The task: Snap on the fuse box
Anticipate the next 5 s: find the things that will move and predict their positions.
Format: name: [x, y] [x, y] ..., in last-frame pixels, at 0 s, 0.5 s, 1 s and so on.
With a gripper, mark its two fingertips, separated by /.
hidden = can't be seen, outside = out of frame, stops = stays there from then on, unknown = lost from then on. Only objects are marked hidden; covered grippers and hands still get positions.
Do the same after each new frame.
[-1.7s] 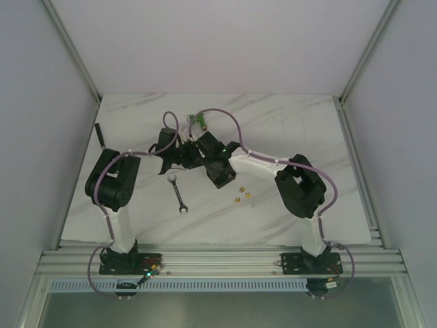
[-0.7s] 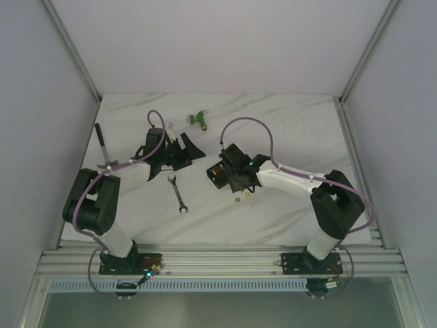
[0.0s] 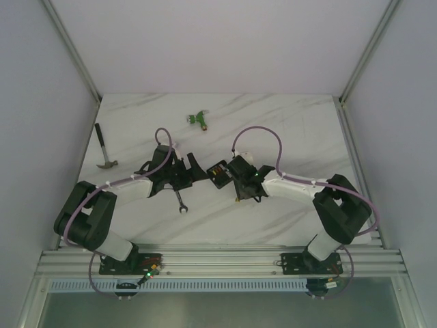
robot's left gripper: [192, 184]/[208, 177] [194, 184]/[210, 177] [196, 183]/[211, 177] [197, 183]/[213, 177] [198, 183]/[213, 177] [204, 180]/[218, 174] [215, 180]/[223, 176] [219, 180]/[223, 177] [219, 177]/[221, 176] [218, 176]/[220, 175] [218, 175]/[218, 175]
robot's right gripper: [242, 195]/[252, 192] [245, 196]/[252, 195] [245, 196]/[251, 195] [245, 196]/[251, 195] [246, 195]/[251, 194] [236, 188]/[241, 186] [222, 183]/[226, 180] [221, 184]/[225, 181] [219, 182]/[223, 179] [218, 181]/[221, 178] [217, 180]/[220, 177]

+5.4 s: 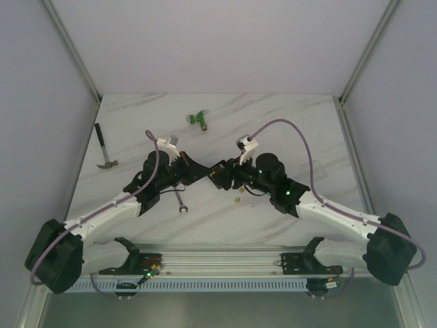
robot's left gripper: [212, 170]/[212, 170] [209, 165]/[209, 165] [213, 163]/[213, 163] [213, 162]/[213, 162] [192, 161]/[199, 153] [186, 149]/[201, 138] [191, 163]/[204, 152] [187, 167]/[200, 157] stops
robot's right gripper: [212, 175]/[221, 170] [214, 169]/[218, 168] [216, 166]/[217, 166] [217, 165]/[217, 165] [219, 158]/[219, 158] [223, 165]/[223, 165] [220, 174]/[220, 174] [222, 178]/[222, 178] stops

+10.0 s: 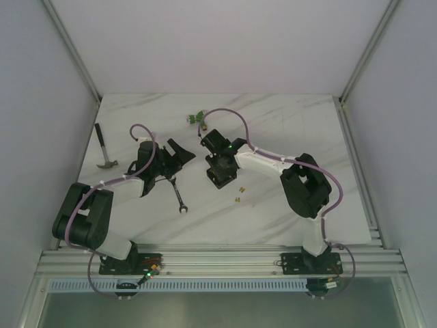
robot's right gripper: [221, 178]/[226, 175] [220, 179]/[223, 177] [220, 178]/[221, 178] [221, 179]/[222, 179] [220, 179]/[221, 178] stops

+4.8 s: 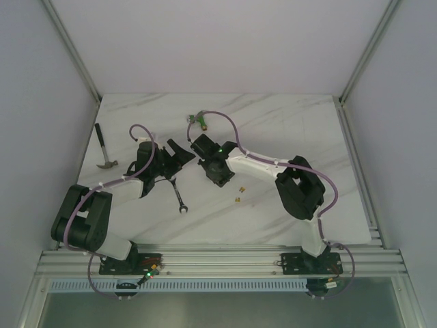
small yellow blade fuse: hidden hidden hidden hidden hidden hidden [217, 172] [219, 172] [216, 171] [209, 170] [208, 173]
robot's left gripper: [182, 167]/[194, 155] [182, 166]/[194, 155] [182, 166]/[194, 155] [181, 161]/[193, 153] [190, 153]/[199, 154] [210, 163]/[214, 166] [217, 164]/[218, 166] [219, 166]/[219, 166] [215, 165]/[215, 165] [206, 165]/[206, 165] [205, 169]/[205, 169]
robot's right gripper: [216, 180]/[220, 177] [215, 180]/[219, 178] [217, 181]/[218, 181] [214, 176]/[214, 176] [214, 168]/[215, 168] [216, 172]/[216, 172] [219, 170]/[219, 170] [220, 170]/[220, 170] [224, 167]/[227, 163] [227, 147]/[233, 147] [226, 164]/[231, 164]

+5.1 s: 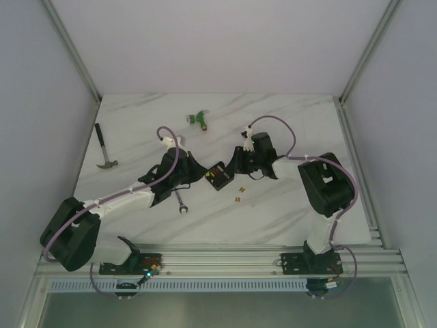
black fuse box: [219, 176] [210, 189] [210, 189] [210, 189] [210, 189] stops
small yellow blade fuse: [208, 174] [206, 178] [200, 187] [202, 190] [202, 193] hidden hidden hidden hidden hidden hidden
robot's left gripper: [205, 170]/[205, 170] [203, 174]/[203, 174] [198, 183]/[198, 183] [201, 186]/[201, 186] stops
robot's right gripper: [225, 170]/[230, 171] [217, 186]/[222, 187] [207, 190]/[211, 191] [225, 184]/[229, 184] [224, 193]/[226, 192] [218, 193]/[221, 193] [222, 191]/[235, 190] [230, 184]/[250, 183] stops

